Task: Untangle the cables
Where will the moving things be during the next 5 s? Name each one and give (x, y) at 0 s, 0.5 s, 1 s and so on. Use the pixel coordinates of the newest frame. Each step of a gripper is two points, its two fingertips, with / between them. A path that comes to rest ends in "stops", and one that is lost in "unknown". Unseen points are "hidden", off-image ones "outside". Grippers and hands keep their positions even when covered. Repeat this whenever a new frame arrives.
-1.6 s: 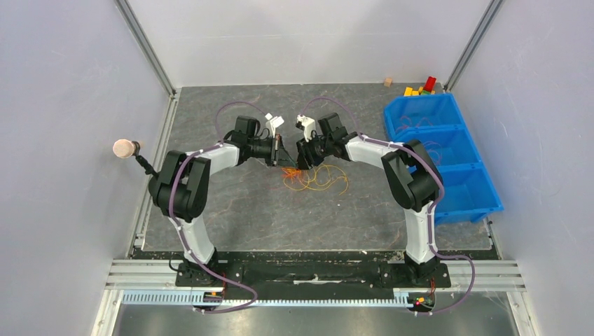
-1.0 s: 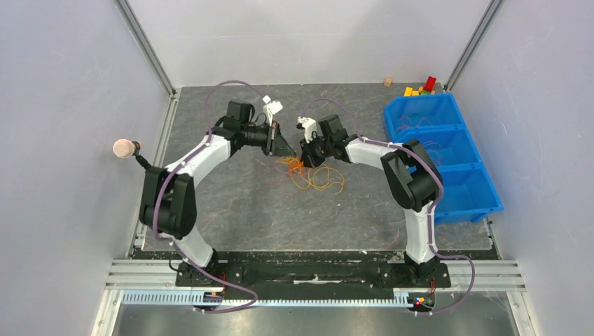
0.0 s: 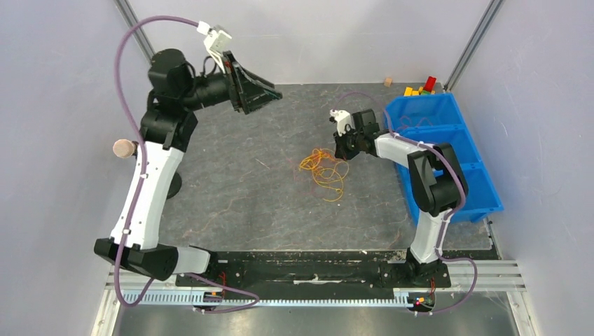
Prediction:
yellow cable: (325, 173) (331, 169) (337, 166) (329, 172) (318, 181) (314, 185) (310, 189) (312, 180) (306, 176) (309, 177) (303, 172)
orange cable: (320, 167) (328, 164) (336, 161) (329, 169) (317, 179) (314, 183) (309, 183) (311, 173) (301, 166) (307, 163) (301, 156)
thin pink cable: (323, 174) (330, 166) (337, 158) (332, 164) (322, 173) (319, 178) (312, 178) (311, 169) (303, 158) (307, 160) (300, 158)
robot's left gripper: (275, 86)/(282, 93) (281, 145)/(291, 148) (298, 155)/(307, 159) (327, 161)/(334, 166) (307, 183)/(307, 183) (302, 191)/(302, 191) (296, 189)/(297, 190) (268, 152)/(281, 158) (288, 148)/(301, 148) stops
robot's right gripper: (335, 156)/(336, 156) (327, 130)/(327, 130) (325, 138)/(325, 138) (328, 143)/(328, 143) (344, 152)/(358, 143) (327, 171)/(337, 163) (321, 168)/(324, 165) (316, 152)/(316, 152) (304, 148)/(304, 147) (303, 141)/(303, 141) (302, 138)/(302, 138)

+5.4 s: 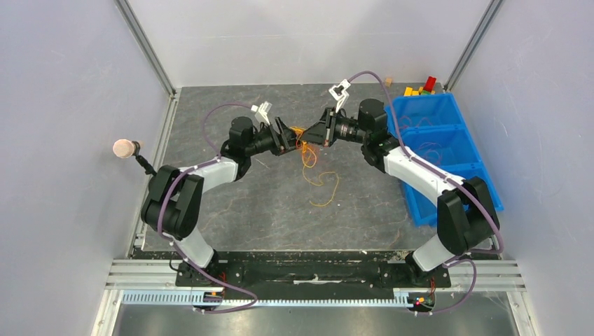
yellow cable: (314, 168) (310, 169) (308, 169) (305, 165) (306, 164) (315, 147) (307, 149) (295, 167) (300, 174) (298, 182) (294, 166)
orange cable: (306, 149) (305, 155) (304, 154) (299, 154) (291, 173) (286, 167) (283, 166) (281, 170) (293, 170) (294, 178) (290, 165)
thin pink cable: (308, 153) (305, 160) (303, 162) (298, 159) (292, 169) (284, 161) (279, 159) (278, 167) (294, 178) (294, 185) (291, 169)
robot's left gripper: (301, 144)/(308, 139) (285, 147)/(291, 142) (304, 138)/(311, 133) (294, 143)/(305, 135) (286, 157)/(286, 157) (257, 165)/(257, 165) (259, 162)/(259, 162) (272, 152)/(272, 152) (290, 165)/(290, 165) (293, 171)/(293, 171) (284, 180)/(285, 180)
robot's right gripper: (298, 136)/(299, 136) (302, 135)/(302, 135) (296, 136)/(296, 136) (306, 106)/(306, 106) (333, 113)/(333, 113) (386, 94)/(386, 94) (404, 64)/(404, 64) (367, 130)/(377, 126) (300, 155)/(308, 137) (279, 155)/(285, 142) (287, 129)/(287, 129)

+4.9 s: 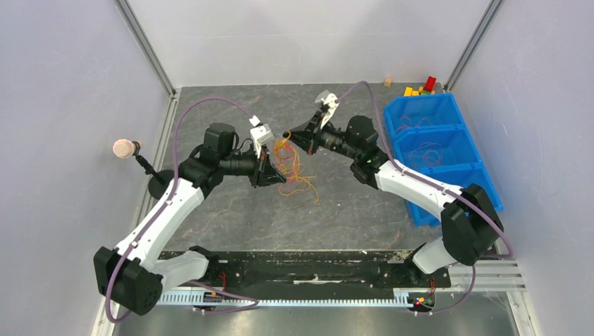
yellow cable: (292, 168) (302, 151) (303, 145) (302, 140) (307, 127) (315, 109) (314, 163) (316, 189) (317, 193) (316, 188) (317, 188)
orange cable: (289, 166) (302, 152) (298, 153) (295, 156) (289, 180) (282, 174) (279, 176) (285, 186) (288, 189) (291, 185) (292, 185)
thin pink cable: (290, 171) (305, 154) (299, 151) (301, 154) (285, 176) (277, 170) (278, 174) (284, 186) (287, 190) (291, 190) (291, 195)
robot's left gripper: (286, 179)/(286, 179) (266, 148)/(278, 156) (303, 132)/(304, 132) (292, 145)/(292, 145) (278, 175)/(279, 175) (266, 181)/(266, 181) (261, 179)/(261, 179) (266, 191)/(266, 191) (270, 188)/(270, 188) (255, 169)/(261, 175) (281, 168)/(282, 170)
robot's right gripper: (284, 133)/(284, 133) (297, 116)/(297, 116) (295, 105)/(295, 105) (311, 86)/(311, 86) (342, 39)/(342, 39) (365, 17)/(365, 17) (372, 120)/(372, 120) (342, 163)/(354, 149) (295, 187)/(301, 177) (297, 170)/(297, 169) (301, 173)/(301, 173)

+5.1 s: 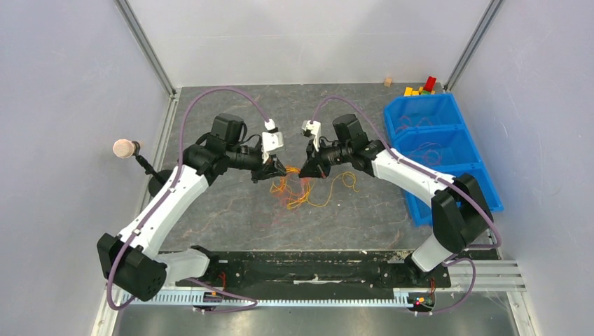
yellow cable: (317, 188) (316, 190) (316, 190) (314, 187) (304, 167) (288, 150) (290, 154) (285, 128) (279, 91) (245, 70) (246, 80)
orange cable: (292, 187) (290, 190) (291, 191) (295, 186) (293, 163) (293, 162) (292, 172) (295, 179) (304, 185) (306, 191) (307, 194)
thin pink cable: (291, 197) (291, 199) (292, 199) (300, 200) (307, 185) (301, 180) (298, 185) (305, 194) (317, 201) stops
robot's left gripper: (286, 172)/(286, 173) (291, 167)/(292, 172) (292, 172)/(292, 172) (296, 162)/(296, 162) (274, 114)/(274, 114) (272, 110)/(272, 110) (280, 114)/(280, 114) (279, 78)/(279, 78) outside outside (237, 21)/(237, 21)
robot's right gripper: (299, 175)/(299, 175) (295, 177)/(295, 176) (296, 177)/(296, 176) (312, 180)/(313, 179) (338, 193)/(338, 193) (324, 169)/(334, 154) (273, 133)/(281, 116) (291, 163)/(293, 161) (312, 194)/(314, 192) (312, 200)/(316, 193) (297, 140)/(310, 119)

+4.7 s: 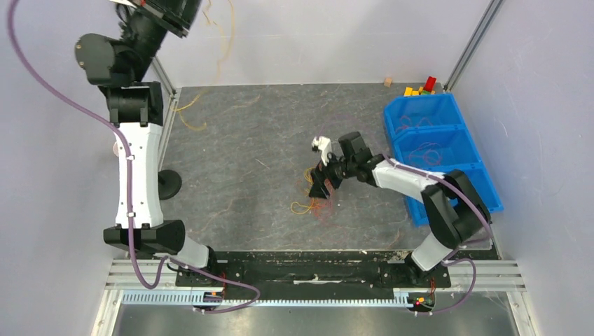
yellow cable: (213, 61) (276, 98) (318, 127) (346, 129) (397, 122) (432, 123) (438, 123) (447, 136) (450, 144) (456, 148) (478, 176)
orange cable: (305, 195) (309, 193) (312, 191) (312, 192) (315, 192) (319, 191) (319, 192) (314, 197) (309, 200) (306, 201) (296, 203)
robot's left gripper: outside (272, 39)/(272, 39) (314, 52)/(314, 52) (315, 35)/(314, 42) (299, 33)/(303, 37) (317, 116)/(324, 123) (336, 168)/(346, 177) (355, 180)/(355, 181) (320, 185)/(320, 185) (358, 174)/(364, 186) (352, 187)/(352, 187)
robot's right gripper: (309, 195)/(318, 179) (305, 90)/(322, 63) (301, 92)/(314, 70) (321, 64)/(321, 63) (437, 40)/(438, 40) (484, 31)/(484, 30) (484, 32)/(485, 32) (535, 36)/(536, 36) (558, 43)/(558, 43) (525, 44)/(525, 44) (555, 42)/(556, 42)

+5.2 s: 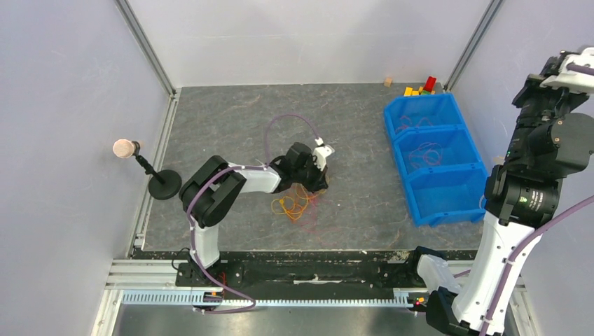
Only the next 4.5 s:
yellow cable: (488, 190) (451, 167) (440, 162) (442, 172) (420, 202) (412, 207) (415, 208) (415, 210) (426, 204) (440, 197)
robot's left gripper: (328, 186)/(328, 186) (324, 184)/(324, 184) (319, 183)/(319, 183) (317, 182)/(317, 182) (315, 180)/(315, 180) (312, 179)/(312, 179) stops
robot's right gripper: (556, 55)/(556, 55) (524, 50)/(525, 50) (503, 96)/(504, 96) (555, 62)/(555, 62) (490, 131)/(491, 131) (434, 171)/(436, 170) (410, 172)/(426, 156) (398, 198)/(405, 186) (415, 187)/(415, 187) (458, 192)/(458, 191)

